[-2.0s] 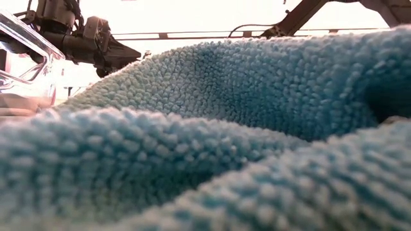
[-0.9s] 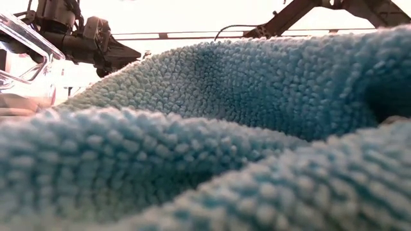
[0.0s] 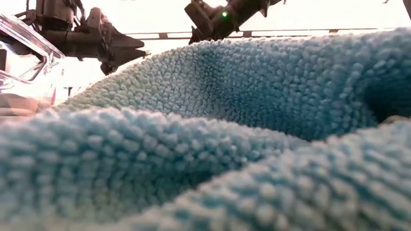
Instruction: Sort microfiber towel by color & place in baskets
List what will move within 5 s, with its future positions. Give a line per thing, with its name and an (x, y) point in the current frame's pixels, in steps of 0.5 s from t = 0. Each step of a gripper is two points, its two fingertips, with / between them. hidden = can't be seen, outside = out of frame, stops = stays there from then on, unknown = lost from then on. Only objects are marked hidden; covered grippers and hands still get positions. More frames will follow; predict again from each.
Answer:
blue microfiber towel: hidden hidden (175, 83) (176, 83) (173, 83) (145, 63) (111, 43) (71, 29) hidden hidden hidden
left gripper: (145, 44)/(146, 54) (163, 45)/(162, 56) (173, 48)/(172, 55) (173, 52)/(173, 54) (169, 51)/(168, 53) (134, 24)/(134, 27) (109, 5)/(109, 8) outside outside outside outside
right gripper: (182, 56)/(184, 58) (176, 46)/(178, 48) (173, 41)/(175, 43) (182, 43)/(186, 48) (208, 48)/(215, 53) (221, 52)/(228, 55) (233, 55)/(239, 57) (239, 55)/(246, 57) (244, 52)/(251, 54) stops

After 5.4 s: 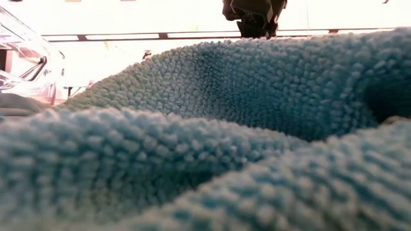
left gripper: outside outside outside outside outside outside (30, 67)/(28, 70) (41, 60)/(40, 62) outside outside outside
right gripper: (248, 50)/(254, 51) (248, 50)/(254, 51) (248, 50)/(254, 51) (248, 50)/(254, 51) (248, 50)/(254, 51) (248, 50)/(254, 51) (248, 50)/(254, 51) (248, 50)/(254, 51) (245, 51)/(252, 52) (239, 62)/(246, 63) (234, 77)/(241, 78)

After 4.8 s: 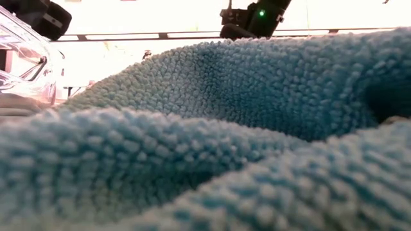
left gripper: outside outside (91, 7)/(90, 9) (92, 20)/(91, 22) (94, 32)/(93, 34) (99, 48)/(97, 50) (106, 76)/(103, 78) (108, 105)/(103, 107) (125, 114)/(116, 117) (131, 118)/(118, 122) (130, 122)/(117, 126)
right gripper: (234, 76)/(241, 77) (234, 78)/(240, 79) (235, 82)/(241, 83) (238, 87)/(244, 89) (241, 93)/(247, 94) (243, 96)/(249, 98) stops

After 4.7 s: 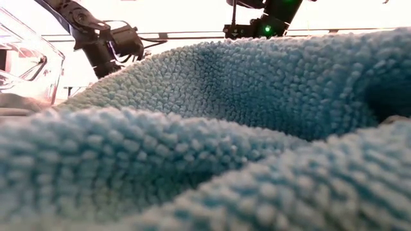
gray towel with blue trim: hidden hidden hidden hidden hidden hidden hidden hidden (154, 72) (151, 67) (149, 64)
left gripper: (132, 119)/(118, 123) (130, 124)/(117, 127) (126, 127)/(122, 128) (135, 116)/(133, 118) (147, 103)/(144, 104) (158, 90)/(156, 91) (162, 73)/(160, 74) (164, 55)/(161, 56) (167, 37)/(163, 38) (168, 28)/(165, 30) (170, 24)/(166, 25)
right gripper: (243, 96)/(249, 98) (243, 96)/(249, 98) (243, 96)/(249, 98) (243, 96)/(249, 98) (243, 96)/(249, 98) (243, 96)/(249, 98) (229, 87)/(236, 90) (212, 76)/(221, 81) (195, 65)/(205, 71) (189, 58)/(199, 66) (187, 54)/(196, 62)

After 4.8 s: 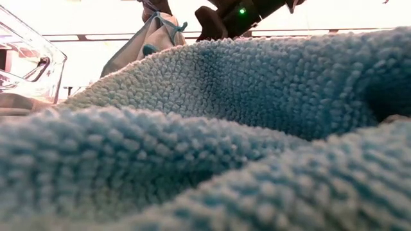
gray towel with blue trim: (149, 64) (149, 64) (150, 64) (153, 67) (158, 76) (164, 85) (198, 86) (235, 80) (285, 47) (321, 16) hidden
left gripper: (170, 24)/(166, 26) (170, 24)/(166, 25) (170, 23)/(166, 25) (168, 25)/(165, 27) (164, 31)/(161, 33) (160, 37)/(157, 39) (145, 46)/(142, 47) (134, 54)/(130, 54) (140, 55)/(136, 56) (142, 57)/(138, 57) (143, 57)/(139, 58)
right gripper: (187, 55)/(198, 63) (186, 54)/(194, 60) (184, 53)/(190, 58) (184, 53)/(189, 56) (188, 53)/(191, 56) (191, 53)/(194, 56) (216, 41)/(218, 44) (235, 31)/(238, 34) outside outside outside

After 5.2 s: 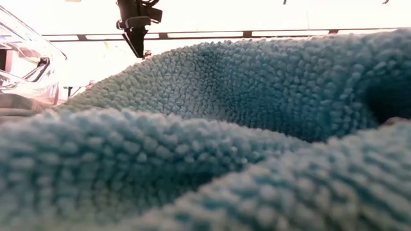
gray towel with blue trim: hidden hidden hidden hidden hidden hidden hidden (367, 42) (352, 22) (356, 10) hidden
right gripper: outside outside (360, 22)/(365, 24) (360, 59)/(376, 59) (367, 87)/(383, 87) (378, 61)/(383, 61) (377, 42)/(381, 42) outside outside outside outside

